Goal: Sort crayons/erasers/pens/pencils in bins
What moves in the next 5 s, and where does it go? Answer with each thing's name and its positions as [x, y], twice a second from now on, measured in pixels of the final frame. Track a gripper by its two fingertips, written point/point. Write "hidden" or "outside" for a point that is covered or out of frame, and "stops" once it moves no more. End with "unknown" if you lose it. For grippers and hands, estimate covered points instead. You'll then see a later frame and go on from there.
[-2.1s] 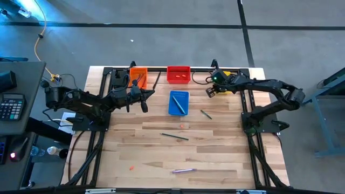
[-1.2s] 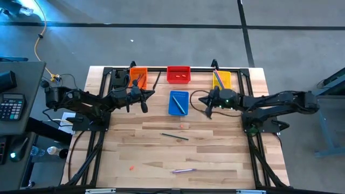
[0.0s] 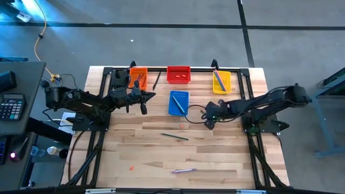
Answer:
dark green crayon: [206, 114] [206, 114] [204, 114] [194, 109] [189, 101] [186, 102] [184, 103] [183, 103] [181, 102] [176, 95] [172, 88]
robot's left gripper: [156, 94]/[156, 94] [156, 94]/[156, 94] [156, 93]/[156, 93] [156, 92]/[156, 92] [162, 96]/[162, 97] [180, 99]/[180, 105] [183, 98]/[184, 104] [185, 98]/[184, 104] [185, 100]/[185, 102] [185, 100]/[185, 101] [178, 89]/[178, 90]
robot's right gripper: [207, 117]/[210, 113] [209, 119]/[210, 117] [209, 118]/[209, 118] [193, 112]/[193, 112] [187, 99]/[187, 99] [185, 103]/[185, 102] [185, 104]/[185, 104] [186, 105]/[186, 105] [184, 104]/[184, 104] [184, 106]/[184, 104] [183, 106]/[184, 98]

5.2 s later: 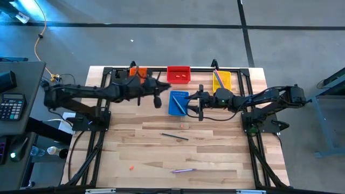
dark green crayon: [170, 86] hidden hidden hidden hidden hidden [138, 81] stops
robot's left gripper: [171, 84]/[171, 84] [145, 72]/[145, 72] [139, 75]/[140, 76] [139, 70]/[142, 72] [153, 79]/[155, 81] [158, 83]/[160, 87] [156, 82]/[159, 85] [154, 82]/[157, 85] [155, 84]/[156, 86] [155, 83]/[155, 83] [156, 80]/[157, 82]

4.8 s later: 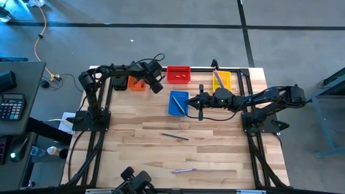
black pencil: [157, 82] [157, 82] [157, 82] [157, 83] [156, 85] [156, 90] [167, 98] [177, 99] [178, 100] [180, 103] [181, 104]
robot's left gripper: [154, 83]/[154, 83] [156, 79]/[158, 82] [155, 79]/[157, 82] [155, 83]/[157, 84] [155, 86]/[156, 86] [154, 88]/[154, 88] [164, 101]/[164, 101] [177, 101]/[177, 101] [177, 101]/[177, 101] [176, 102]/[179, 101] [171, 90]/[172, 91]

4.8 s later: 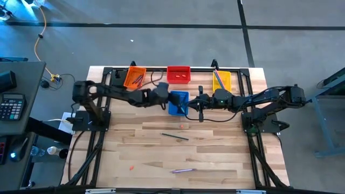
dark green crayon: [136, 80] hidden [136, 80] [137, 79] [139, 79] [141, 78] stops
orange bin: [135, 78] [135, 78] [135, 78] [137, 78] [139, 78] [141, 78] stops
robot's left gripper: [177, 94]/[179, 94] [151, 87]/[151, 87] [141, 78]/[144, 80] [142, 78]/[145, 80] [145, 77]/[146, 77] [149, 76]/[149, 76] [149, 75]/[151, 76] [148, 72]/[149, 73] [148, 74]/[148, 74] [141, 69]/[141, 69] [138, 70]/[138, 70]

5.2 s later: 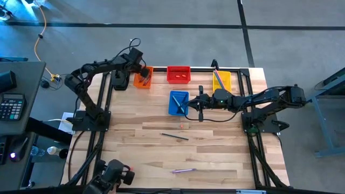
robot's left gripper: [138, 68]/[138, 68] [150, 72]/[150, 72] [159, 93]/[159, 93] [156, 96]/[156, 96] stops
robot's right gripper: [184, 103]/[184, 103] [185, 99]/[185, 99] [186, 104]/[186, 104] [185, 124]/[186, 121] [181, 130]/[184, 127] [181, 127]/[185, 124] [182, 126]/[183, 126] [182, 108]/[182, 108] [181, 73]/[182, 73] [179, 75]/[179, 75] [179, 77]/[181, 76]

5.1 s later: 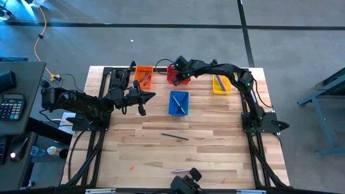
dark green pencil: [175, 136] [175, 136] [175, 136] [175, 136] [175, 136] [175, 136] [175, 136] [175, 135] [178, 132] [186, 121] [195, 111]
robot's left gripper: [156, 94]/[156, 94] [156, 94]/[156, 94] [156, 94]/[156, 94] [156, 94]/[156, 94] [156, 95]/[156, 95] [156, 94]/[156, 94] [156, 97]/[156, 97] [157, 102]/[157, 102] [155, 98]/[155, 98] [154, 96]/[154, 96] [154, 95]/[154, 95]
robot's right gripper: [179, 78]/[181, 77] [179, 72]/[179, 71] [177, 88]/[177, 88] [182, 121]/[182, 121] [178, 126]/[179, 123] [176, 133]/[177, 129] [178, 139]/[179, 135] [181, 137]/[181, 136] [181, 135]/[181, 135] [189, 127]/[190, 126] [202, 111]/[202, 111]

